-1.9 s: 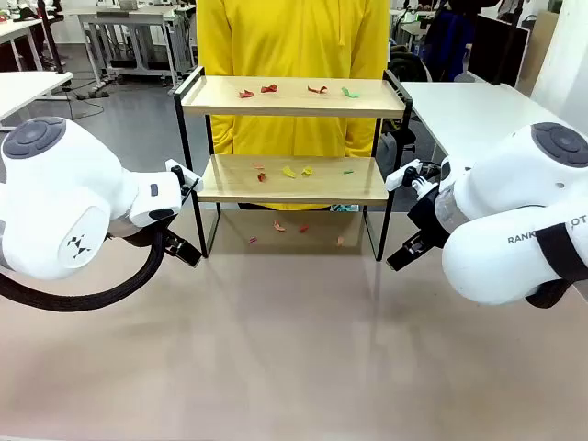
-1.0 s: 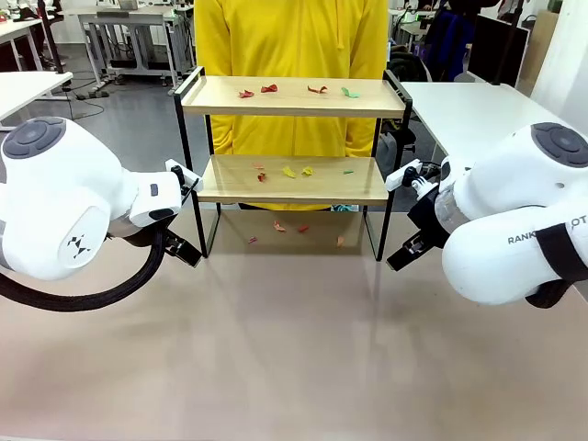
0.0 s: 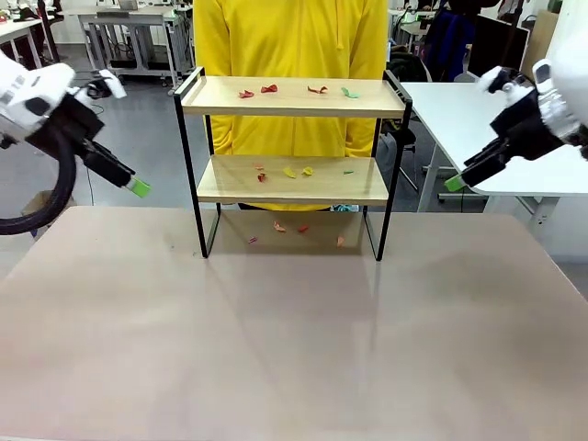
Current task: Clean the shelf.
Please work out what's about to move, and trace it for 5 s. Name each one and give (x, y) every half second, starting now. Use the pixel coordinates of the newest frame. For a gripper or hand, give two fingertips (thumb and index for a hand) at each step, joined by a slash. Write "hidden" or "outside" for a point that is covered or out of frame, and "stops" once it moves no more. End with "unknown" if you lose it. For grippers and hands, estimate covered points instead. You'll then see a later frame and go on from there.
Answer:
turquoise microfiber duster: (345, 208) (345, 208) (345, 208) (345, 208) (345, 208) (345, 208) (345, 208) (345, 208) (371, 162) (418, 102) (428, 99)
hand on the right: outside outside outside outside outside outside outside outside (374, 147)/(376, 161) (415, 101)/(418, 122) (426, 92)/(425, 119)
robot's left gripper: (146, 193)/(134, 177) (143, 183)/(139, 166) (139, 183)/(134, 165) (121, 152)/(125, 146) (119, 167)/(129, 154) (121, 187)/(132, 166) (108, 181)/(120, 158) (103, 172)/(116, 149) stops
robot's right gripper: (465, 169)/(447, 187) (458, 172)/(454, 192) (460, 164)/(454, 185) (458, 149)/(459, 161) (454, 151)/(461, 166) (464, 151)/(472, 172) (466, 143)/(474, 166) stops

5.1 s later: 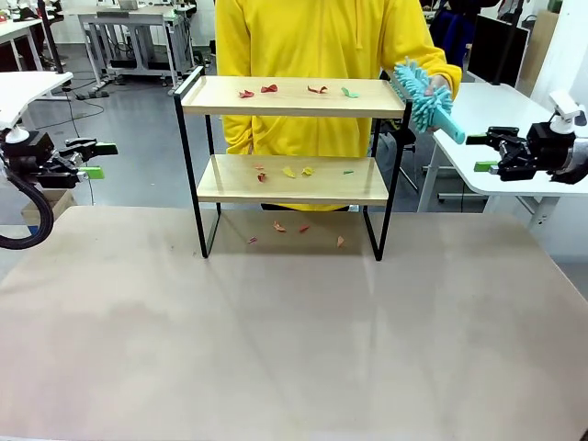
robot's right gripper: (466, 142)/(475, 165) (466, 142)/(475, 165) (466, 142)/(475, 165) (496, 123)/(507, 143) (546, 68)/(543, 80) (513, 76)/(497, 78) (524, 70)/(507, 71) (488, 86)/(455, 82) (473, 106)/(431, 108) (475, 128)/(434, 131) (463, 138)/(438, 139)

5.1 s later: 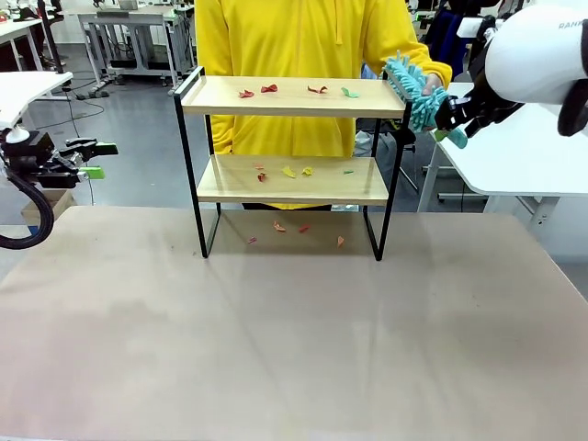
turquoise microfiber duster: (424, 99) (425, 97) (429, 101) (432, 108) (432, 112) (449, 134) (511, 180) (500, 237) (461, 284) stops
hand on the right: (424, 93)/(422, 122) (426, 90)/(424, 120) (432, 92)/(429, 125) (438, 93)/(434, 134) outside outside outside outside outside outside outside
robot's right gripper: (457, 139)/(443, 139) (456, 138)/(448, 139) (464, 143)/(458, 144) (464, 145)/(457, 145) (464, 145)/(457, 145) (501, 159)/(495, 161) outside outside (561, 234)/(567, 240) stops

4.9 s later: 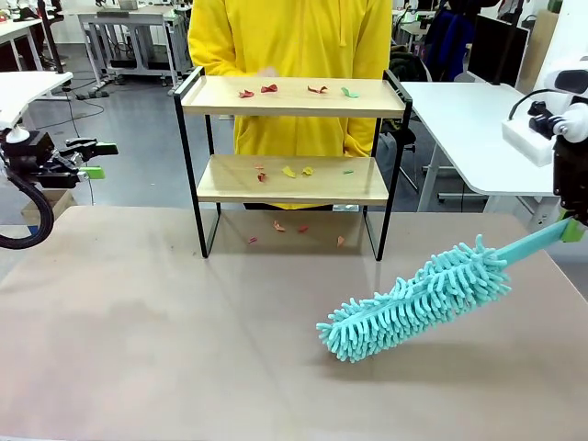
turquoise microfiber duster: (458, 286) (458, 286) (458, 286) (458, 286) (458, 286) (458, 286) (445, 277) (345, 186) (326, 173) (301, 148) (267, 104)
hand on the left: (280, 83)/(272, 86) (295, 79)/(287, 83) (305, 63)/(298, 62) (309, 69)/(301, 69) (307, 62)/(300, 61) (311, 62)/(305, 62) (312, 66)/(306, 67) (311, 70)/(306, 72) (311, 72)/(305, 75) (311, 73)/(304, 76) outside
robot's right gripper: (562, 234)/(567, 240) (562, 234)/(567, 240) (562, 234)/(567, 240) (562, 234)/(567, 240) (562, 234)/(567, 240) (562, 234)/(567, 240) (550, 229)/(555, 235) (451, 173)/(449, 178) (408, 158)/(406, 163) (380, 140)/(376, 145) (275, 77)/(266, 80)

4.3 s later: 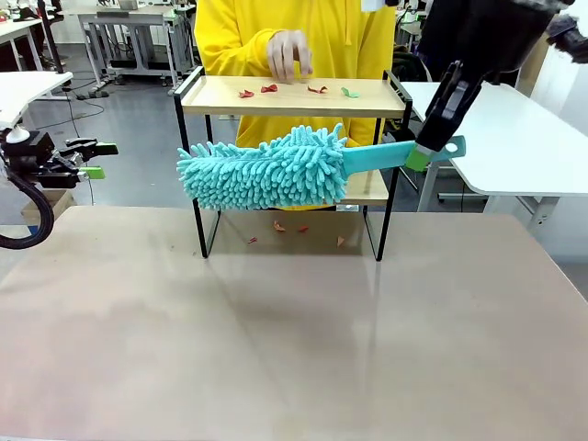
turquoise microfiber duster: (314, 165) (280, 121) (246, 77) (212, 33) (207, 61) (212, 81) (219, 84) (274, 79) (387, 75) (395, 74) (358, 59)
red paper scrap: (246, 94) (246, 94) (246, 94) (246, 94) (246, 94) (246, 94) (248, 94) (297, 95) (397, 120) (385, 260) (385, 260)
red paper scrap: (269, 88) (269, 88) (269, 88) (269, 88) (269, 88) (269, 88) (269, 88) (293, 91) hidden (374, 218) (361, 241)
thin red paper scrap: (317, 89) (317, 89) (317, 89) (317, 89) (317, 89) (317, 89) (317, 89) (317, 89) (399, 123) (396, 258) (396, 258)
green paper scrap: (349, 93) (349, 93) (349, 93) (349, 93) (349, 93) (349, 93) (349, 93) (349, 93) hidden (439, 266) (438, 266)
robot's right gripper: (410, 160)/(407, 165) (310, 100)/(303, 105) (243, 54)/(233, 56) (227, 54)/(217, 54) (201, 73)/(192, 72) (209, 101)/(201, 99) (212, 100)/(204, 98) (281, 99)/(273, 98) (399, 105)/(389, 105) (414, 104)/(404, 104) (414, 77)/(405, 77)

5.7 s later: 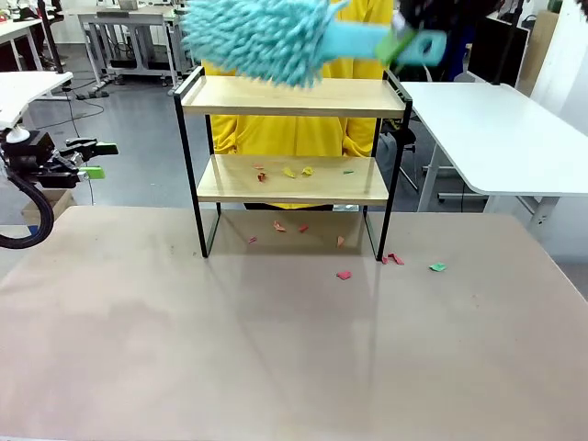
turquoise microfiber duster: (306, 39) (335, 136) (364, 234) (393, 332) stops
hand on the right: outside outside outside outside outside outside (320, 216)/(326, 226) (314, 212)/(321, 222) (310, 215)/(316, 223) (304, 214)/(309, 221) (305, 209)/(311, 216)
robot's right gripper: (386, 68)/(379, 64) (443, 226)/(440, 228) (505, 330)/(506, 334) (509, 335)/(510, 339) stops

